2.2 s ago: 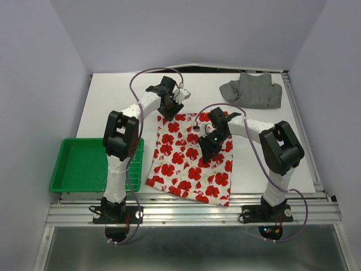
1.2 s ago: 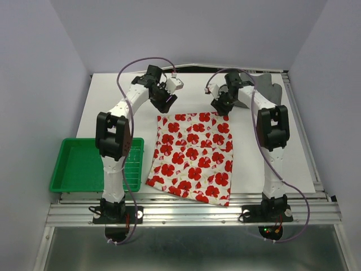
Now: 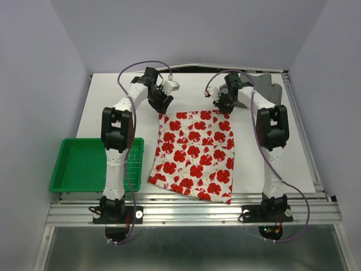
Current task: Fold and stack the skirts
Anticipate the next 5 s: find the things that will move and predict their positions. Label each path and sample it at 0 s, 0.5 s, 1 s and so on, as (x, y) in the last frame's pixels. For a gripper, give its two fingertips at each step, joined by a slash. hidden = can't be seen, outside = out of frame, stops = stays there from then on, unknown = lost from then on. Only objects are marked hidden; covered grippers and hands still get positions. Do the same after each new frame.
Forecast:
white skirt with red flowers: (195, 155) (195, 153) (200, 142) (198, 130) (195, 133) (195, 138) (195, 139) (196, 143) stops
robot's left gripper: (160, 108)/(165, 114) (163, 115)/(163, 116) (163, 112)/(163, 112) (159, 92)/(159, 92) (153, 124)/(153, 124) (155, 124)/(155, 124) (156, 127)/(156, 127) (159, 151)/(159, 151) (159, 137)/(159, 137) (156, 152)/(157, 153) (157, 142)/(161, 152)
robot's right gripper: (223, 113)/(223, 113) (223, 111)/(223, 111) (223, 102)/(223, 102) (226, 84)/(226, 84) (226, 118)/(226, 118) (227, 119)/(227, 119) (232, 120)/(232, 120) (232, 143)/(232, 143) (232, 129)/(232, 129) (232, 152)/(232, 152) (230, 141)/(235, 131)

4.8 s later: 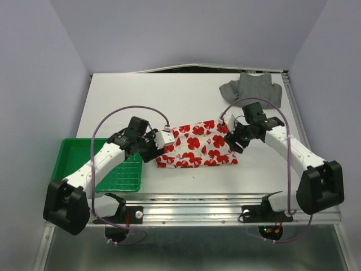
white skirt with red flowers: (196, 146) (196, 146) (196, 146) (196, 146) (196, 146) (196, 146) (196, 146) (197, 140) (204, 138) stops
robot's left gripper: (153, 146)/(157, 157) (161, 150)/(163, 157) (159, 149)/(165, 164) (154, 146)/(162, 162) (154, 150)/(160, 165) (160, 140)/(168, 156) (159, 117)/(168, 126) (154, 123)/(161, 132) (168, 149)/(172, 159) (177, 129)/(183, 139) (193, 146)/(193, 146)
robot's right gripper: (231, 150)/(235, 139) (231, 153)/(235, 145) (231, 164)/(234, 157) (233, 155)/(233, 155) (233, 159)/(235, 155) (222, 139)/(226, 133) (219, 156)/(222, 154) (224, 144)/(226, 141) (228, 123)/(231, 119) (208, 112)/(215, 108) (191, 118)/(195, 119)

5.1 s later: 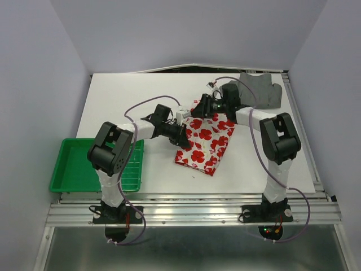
white skirt with red flowers: (205, 137) (205, 137) (205, 138) (204, 138) (204, 138) (203, 138) (202, 139) (202, 139) (200, 144) (196, 148) (195, 146)
robot's left gripper: (191, 147)/(191, 147) (190, 148)/(190, 148) (187, 154)/(187, 154) (187, 156)/(187, 156) (192, 143)/(195, 150) (191, 160)/(190, 170) (194, 163)/(192, 172) (196, 166)/(196, 168) (196, 173)/(196, 174) (198, 162)/(198, 163) (197, 161)/(197, 162)
robot's right gripper: (189, 115)/(193, 116) (186, 126)/(188, 128) (186, 124)/(187, 125) (186, 118)/(189, 119) (192, 123)/(194, 123) (194, 140)/(197, 141) (194, 141)/(196, 141) (194, 141)/(196, 142) (190, 150)/(192, 150) (188, 159)/(190, 159) (183, 152)/(186, 151)

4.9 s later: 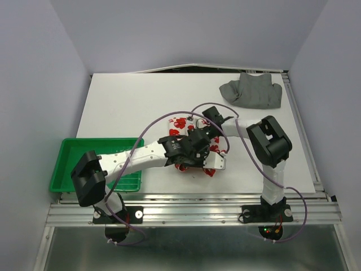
white skirt with red flowers: (195, 145) (196, 149) (196, 151) (197, 155) (197, 157) (197, 159) stops
robot's left gripper: (197, 160)/(197, 161) (195, 166)/(195, 167) (195, 165)/(194, 165) (196, 145)/(196, 145) (196, 142)/(196, 143) (193, 147)/(193, 148) (194, 149)/(194, 149) (193, 144)/(193, 149) (194, 135)/(195, 147) (194, 151)/(197, 157) (204, 162)/(208, 171)
robot's right gripper: (184, 155)/(187, 154) (189, 123)/(194, 121) (192, 137)/(196, 134) (193, 149)/(195, 147) (193, 152)/(195, 151) (193, 150)/(195, 150) (191, 138)/(192, 137) (192, 147)/(193, 147) (198, 121)/(203, 121) (213, 132)/(225, 134) (216, 152)/(227, 157)

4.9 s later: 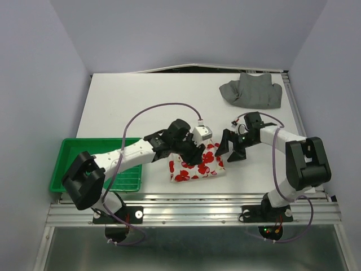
white skirt with red flowers: (196, 160) (196, 160) (196, 160) (195, 153) (196, 152) (197, 151) (197, 147) (203, 120) (216, 95) (231, 83) (246, 76)
robot's left gripper: (199, 157)/(203, 163) (207, 171)/(208, 182) (205, 175)/(205, 177) (204, 166)/(204, 166) (205, 165)/(205, 165) (205, 162)/(205, 162) (205, 161)/(205, 161) (190, 139)/(195, 150) (184, 140)/(189, 151) stops
robot's right gripper: (215, 155)/(227, 160) (217, 153)/(230, 160) (216, 155)/(228, 163) (215, 155)/(226, 164) (208, 155)/(217, 164) (206, 154)/(213, 162) (209, 154)/(209, 154) (215, 117)/(215, 117) (226, 100)/(226, 100) (244, 80)/(244, 80) (258, 76)/(258, 76)

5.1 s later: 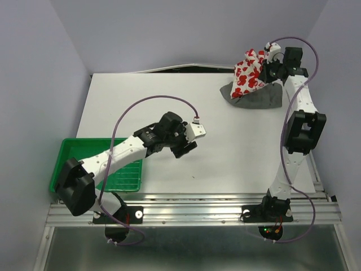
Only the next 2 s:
white skirt with red flowers: (249, 75) (252, 84) (254, 84) stops
robot's left gripper: (184, 140)/(189, 152) (184, 140)/(188, 152) (183, 141)/(188, 153) (180, 132)/(188, 144) (157, 112)/(171, 122)
robot's right gripper: (259, 76)/(259, 76) (264, 89)/(264, 89) (262, 90)/(271, 87) (271, 82)/(288, 78) (275, 68)/(295, 65)

